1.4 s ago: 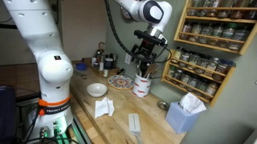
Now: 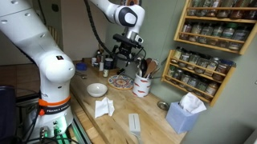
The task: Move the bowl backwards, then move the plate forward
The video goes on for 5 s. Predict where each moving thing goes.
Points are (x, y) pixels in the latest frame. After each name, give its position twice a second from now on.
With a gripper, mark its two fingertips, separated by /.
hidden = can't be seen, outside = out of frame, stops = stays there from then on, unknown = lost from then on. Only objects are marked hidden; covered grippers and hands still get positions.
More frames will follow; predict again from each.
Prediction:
gripper: (127, 67)/(115, 61) (114, 68)/(101, 65) (112, 68)/(100, 66) (113, 71)/(101, 69) (113, 78)/(102, 77) (113, 82)/(103, 83) (113, 83)/(103, 83) (112, 84)/(102, 85) (111, 87)/(103, 89) (109, 90)/(106, 90) (109, 89)/(107, 89)

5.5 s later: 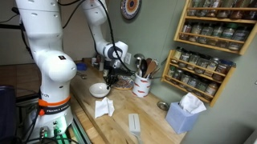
white bowl: (100, 90) (102, 90) (106, 91) (107, 91) (119, 90) (127, 91) (134, 93) (139, 95) (143, 97) (146, 98) (148, 99)
gripper: (109, 89)/(108, 89) (112, 90)/(111, 90) (117, 93)/(116, 93) (117, 93)/(116, 93) (128, 97)/(127, 96) (132, 98)/(132, 97) (140, 105)/(140, 104) (140, 106)/(140, 105) (141, 105)/(142, 104) (145, 107)/(145, 106) (145, 106)/(145, 105)

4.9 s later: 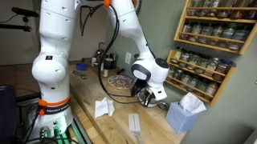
gripper: (145, 106)/(145, 105) (145, 106)/(145, 106) (147, 106)/(147, 105) (147, 105)/(148, 103) (148, 108)/(151, 100) (150, 109)/(149, 98) (144, 104)/(139, 92) (133, 93)/(127, 83) (124, 85)/(120, 75) (124, 84)/(119, 74) (120, 84)/(116, 74)

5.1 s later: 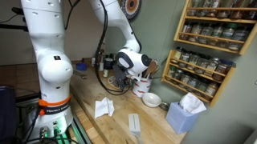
gripper: (119, 85)/(116, 75) (120, 89)/(119, 79) (121, 89)/(120, 79) (123, 89)/(122, 79) (123, 90)/(123, 80) (122, 90)/(122, 80) (122, 89)/(123, 79) (122, 87)/(122, 83) stops

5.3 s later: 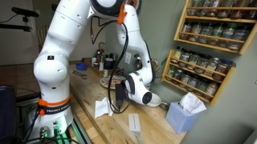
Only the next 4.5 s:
colorful patterned plate: (114, 82) (106, 85) (101, 85) (97, 84) stops
gripper: (119, 87)/(119, 86) (112, 90)/(112, 89) (106, 90)/(106, 89) (104, 87)/(103, 86) (105, 88)/(105, 87) (106, 89)/(106, 87) (112, 93)/(109, 85) (114, 91)/(110, 80) (118, 78)/(115, 69) (116, 74)/(113, 66)

